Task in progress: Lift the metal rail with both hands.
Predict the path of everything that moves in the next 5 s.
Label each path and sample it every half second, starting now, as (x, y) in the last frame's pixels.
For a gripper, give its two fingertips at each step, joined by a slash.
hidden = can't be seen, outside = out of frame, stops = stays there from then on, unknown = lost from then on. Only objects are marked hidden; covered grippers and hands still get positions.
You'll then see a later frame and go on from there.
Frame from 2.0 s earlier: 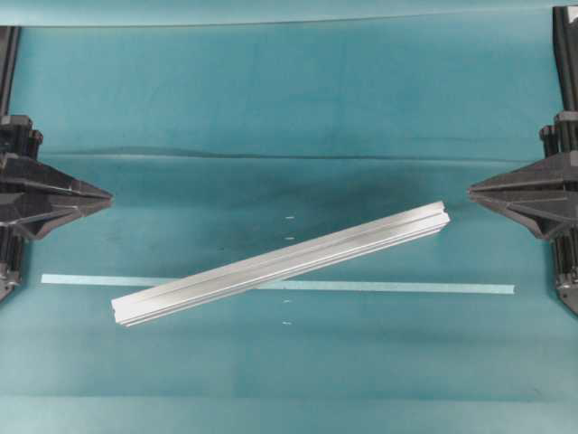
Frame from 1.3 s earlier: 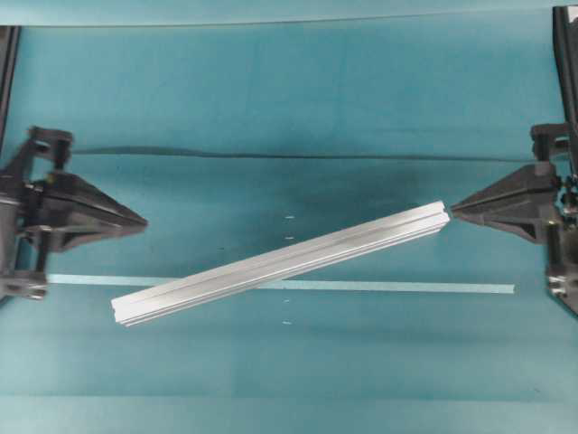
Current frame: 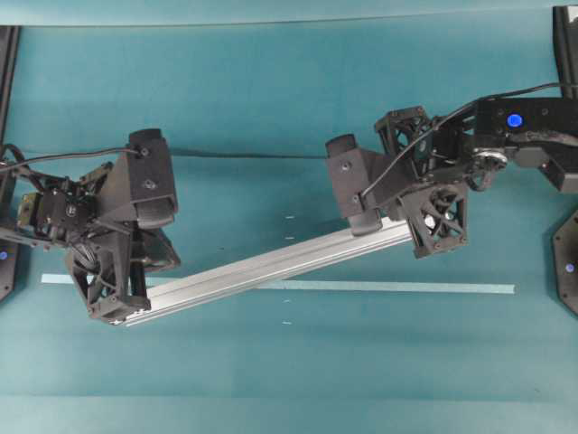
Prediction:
silver metal rail: (281, 263) (281, 263) (281, 263) (281, 263) (281, 263) (281, 263) (281, 262) (282, 262) (280, 252) (276, 226) (272, 194)
robot's left gripper: (183, 261)/(183, 266) (182, 239)/(190, 304) (193, 250)/(206, 310) (194, 259)/(208, 316) (194, 265)/(207, 319) (193, 265)/(206, 320) (196, 280)/(202, 304) (200, 284)/(205, 304) (192, 275)/(197, 296) (161, 245)/(167, 269) (138, 198)/(143, 225)
robot's right gripper: (383, 217)/(378, 203) (388, 243)/(366, 183) (392, 258)/(369, 202) (389, 268)/(367, 214) (381, 266)/(361, 213) (387, 263)/(369, 211) (383, 252)/(374, 225) (386, 250)/(378, 228) (385, 241)/(377, 218) (406, 218)/(396, 191) (420, 198)/(415, 165)

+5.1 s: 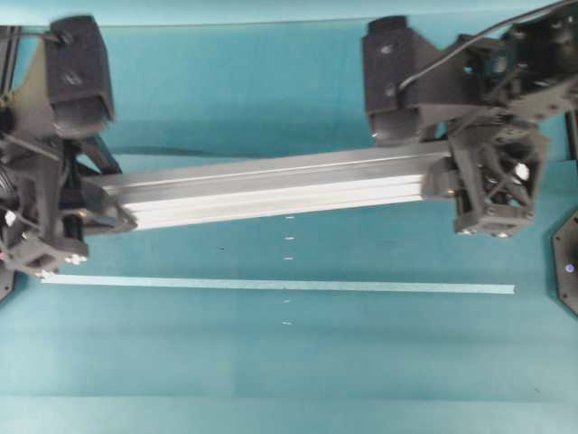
silver metal rail: (272, 188) (274, 174) (281, 165) (282, 165) (285, 191) (285, 225) (285, 245) (285, 258) (286, 260) stops
robot's left gripper: (139, 192)/(144, 220) (137, 165)/(140, 197) (132, 153)/(135, 186) (133, 154)/(136, 187) (151, 178)/(154, 209) (168, 212)/(171, 239) (176, 232)/(179, 256) (183, 245)/(185, 267) (192, 251)/(195, 272) stops
robot's right gripper: (426, 200)/(422, 166) (442, 201)/(442, 165) (461, 201)/(461, 162) (463, 199)/(463, 160) (448, 219)/(449, 183) (421, 251)/(423, 221) (405, 266)/(407, 239) (392, 280)/(391, 255) (391, 284)/(391, 260) (390, 286)/(389, 262) (388, 287)/(387, 263)

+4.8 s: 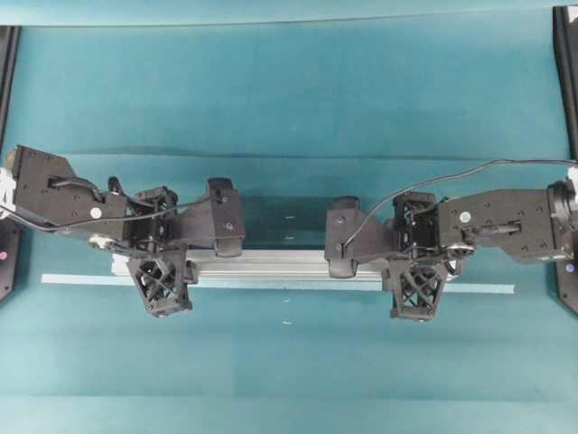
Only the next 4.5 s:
robot's left gripper: (193, 252)/(195, 273) (197, 253)/(199, 274) (197, 253)/(199, 275) (198, 234)/(203, 285) (193, 231)/(197, 283) (170, 215)/(171, 276) (145, 194)/(141, 260) (116, 168)/(104, 241) (98, 158)/(83, 233) (97, 158)/(82, 233)
robot's right gripper: (388, 286)/(388, 263) (388, 287)/(387, 263) (388, 287)/(387, 264) (388, 310)/(388, 254) (379, 297)/(381, 239) (381, 269)/(383, 204) (412, 244)/(410, 170) (492, 223)/(482, 140) (522, 218)/(509, 135) (520, 220)/(507, 138)

